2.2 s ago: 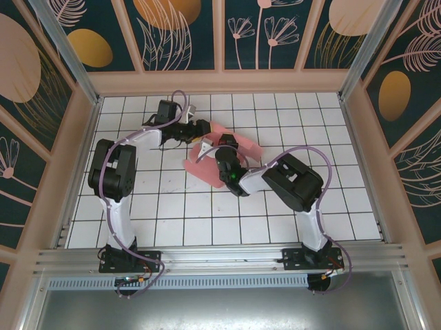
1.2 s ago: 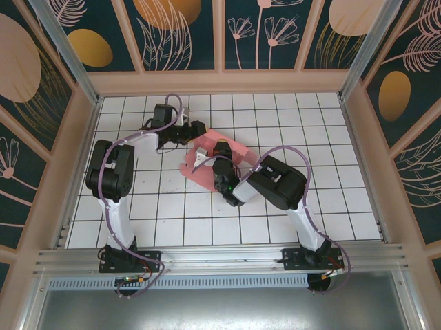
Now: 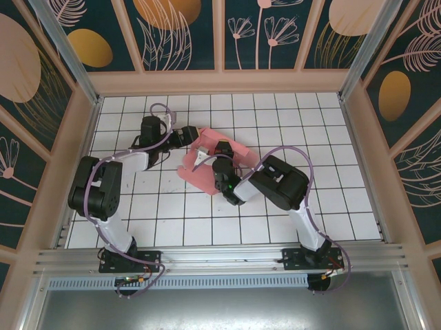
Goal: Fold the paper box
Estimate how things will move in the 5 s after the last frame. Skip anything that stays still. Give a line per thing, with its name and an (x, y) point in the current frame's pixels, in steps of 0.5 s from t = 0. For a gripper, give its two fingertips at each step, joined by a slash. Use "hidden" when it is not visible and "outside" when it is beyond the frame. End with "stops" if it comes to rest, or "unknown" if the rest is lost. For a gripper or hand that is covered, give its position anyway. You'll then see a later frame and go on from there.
robot's left gripper: (185, 136)/(198, 132) (180, 132)/(189, 129) (187, 142)/(193, 140) (193, 146)/(200, 144) (197, 147)/(203, 146) (198, 145)/(202, 144) (194, 147)/(199, 147) (195, 146)/(199, 146) (195, 146)/(196, 147) (194, 148)/(194, 148) (194, 144)/(194, 144)
robot's right gripper: (224, 140)/(224, 140) (225, 140)/(225, 140) (225, 138)/(225, 138) (223, 140)/(223, 140) (221, 141)/(221, 141) (220, 141)/(220, 141) (219, 142)/(219, 142) (219, 143)/(219, 143) (218, 143)/(218, 143) (209, 151)/(212, 140) (199, 146)/(209, 132)

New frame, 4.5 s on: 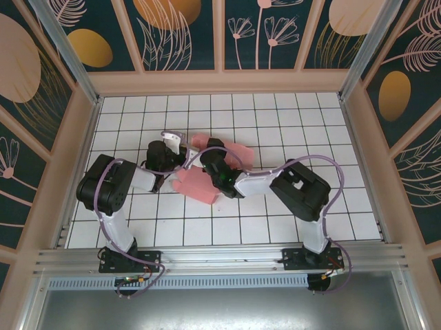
pink paper box: (212, 167) (212, 165) (214, 173) (216, 178) (216, 178) (217, 176) (218, 177) (216, 179) stops
robot's left gripper: (194, 148)/(194, 148) (194, 144)/(194, 144) (199, 149)/(199, 149) (197, 161)/(197, 161) (198, 160)/(198, 160) (200, 157)/(201, 158) (201, 157)/(203, 158) (200, 160)/(205, 162) (201, 161)/(203, 162) stops
robot's right gripper: (208, 151)/(212, 140) (199, 146)/(209, 132) (221, 104)/(237, 100) (210, 134)/(222, 132) (205, 148)/(215, 148) (205, 148)/(212, 147) (204, 149)/(210, 149) (202, 151)/(209, 151) stops

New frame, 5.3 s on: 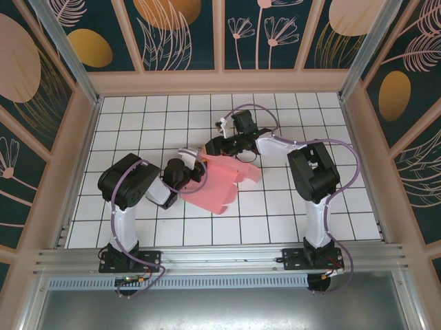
pink paper box: (217, 181) (217, 180) (217, 180) (218, 173) (223, 146) (224, 136) stops
robot's left gripper: (199, 157)/(205, 160) (200, 154)/(204, 156) (202, 156)/(203, 156) (203, 151)/(203, 152) (203, 132)/(203, 132) (210, 123)/(210, 123) stops
robot's right gripper: (205, 152)/(212, 153) (205, 152)/(212, 152) (205, 151)/(213, 152) (228, 124)/(240, 127) (278, 119)/(288, 126) (240, 135)/(244, 138) (239, 130)/(241, 133) (241, 125)/(242, 127) (245, 127)/(247, 130) (240, 127)/(241, 130) (239, 129)/(240, 131)

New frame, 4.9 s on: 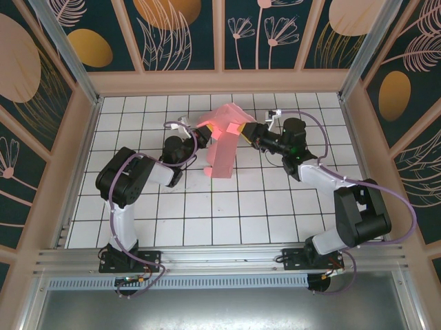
pink paper box: (224, 138) (224, 137) (217, 141) (212, 144) (211, 144) (211, 144) (211, 145) (218, 146) stops
robot's left gripper: (210, 126)/(210, 126) (209, 127)/(209, 127) (198, 128)/(198, 128) (191, 130)/(191, 130) (190, 130)/(190, 130) (189, 131)/(189, 130) (189, 132)/(189, 132) (196, 134)/(196, 134) (206, 134)/(206, 134) (206, 136)/(206, 136) (205, 137)/(205, 137)
robot's right gripper: (239, 128)/(241, 131) (239, 128)/(244, 135) (233, 114)/(245, 119) (204, 105)/(218, 107) (204, 115)/(210, 116) (205, 116)/(210, 117) (203, 116)/(214, 117) (255, 95)/(267, 98) (245, 118)/(252, 118) (228, 134)/(235, 130) (236, 127)/(251, 122)

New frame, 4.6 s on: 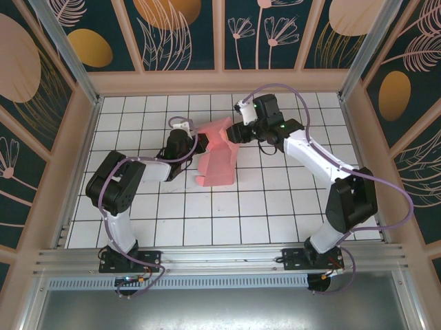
pink paper box: (218, 151) (218, 148) (224, 145) (222, 143) stops
robot's right gripper: (228, 133)/(237, 130) (236, 127)/(253, 122) (246, 143)/(263, 144) (250, 137)/(266, 138) (244, 107)/(258, 105) (228, 118)/(239, 114) (224, 123)/(235, 117) (227, 123)/(237, 119) (225, 124)/(236, 119) (230, 121)/(239, 117) (235, 122)/(239, 120)

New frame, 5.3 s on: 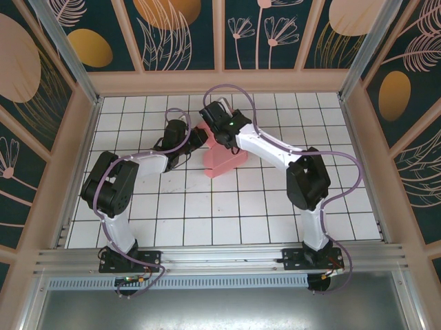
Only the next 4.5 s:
pink paper box: (223, 142) (223, 140) (224, 141) (224, 140) (223, 138) (220, 141) (195, 171) (194, 176) (193, 180) (193, 180)
robot's left gripper: (205, 134)/(206, 134) (206, 133)/(206, 133) (207, 132)/(207, 132) (208, 130)/(208, 130) (208, 129)/(208, 129) (203, 127)/(203, 127) (181, 155)/(181, 155) (178, 174)/(181, 175) (175, 151)/(196, 158) (137, 131)/(165, 128)
robot's right gripper: (238, 120)/(239, 119) (241, 120)/(242, 119) (235, 123)/(244, 117) (221, 122)/(242, 111) (226, 104)/(249, 99) (249, 108)/(271, 108) (254, 116)/(275, 117) (253, 123)/(274, 123) (250, 124)/(270, 123) (237, 130)/(258, 126)

